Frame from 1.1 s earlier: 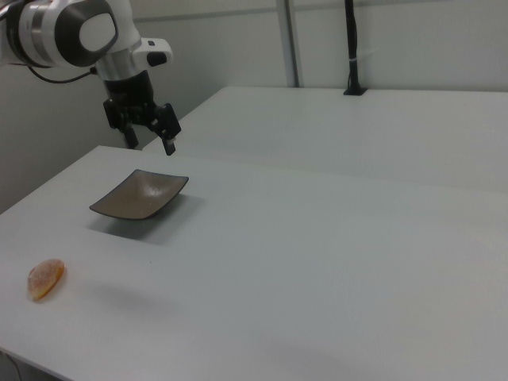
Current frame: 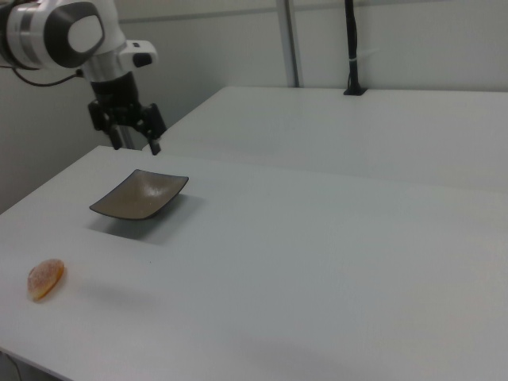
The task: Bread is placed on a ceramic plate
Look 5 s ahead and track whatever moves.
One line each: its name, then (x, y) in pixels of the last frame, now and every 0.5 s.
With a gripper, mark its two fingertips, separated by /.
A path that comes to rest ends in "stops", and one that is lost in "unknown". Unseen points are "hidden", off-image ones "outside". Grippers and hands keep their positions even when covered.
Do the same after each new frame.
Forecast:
bread roll: (45, 279) (45, 279) (45, 279) (45, 279) (45, 279) (45, 279) (47, 278) (49, 278) (63, 246) (77, 213) (96, 192)
gripper: (158, 153)/(123, 148) (85, 169)/(48, 167) (38, 217)/outside (46, 247)/(12, 245) (51, 262)/(18, 260) (57, 274)/(25, 273) (64, 280)/(32, 279) (57, 281)/(43, 281) (54, 278)/(47, 278) (64, 238)/(58, 237) (107, 185)/(101, 184)

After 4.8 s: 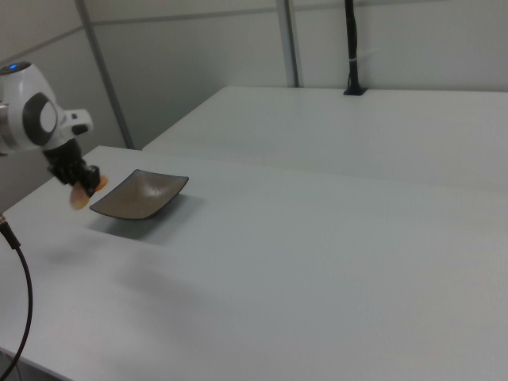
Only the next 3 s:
bread roll: (87, 191) (114, 193) (140, 194) (142, 198) stops
gripper: (91, 197)/(86, 196) (132, 187)/(127, 186) (145, 199)/(140, 198) (151, 205)/(141, 204) (157, 202)/(130, 198) (145, 163)/(116, 160) (148, 131)/(119, 126)

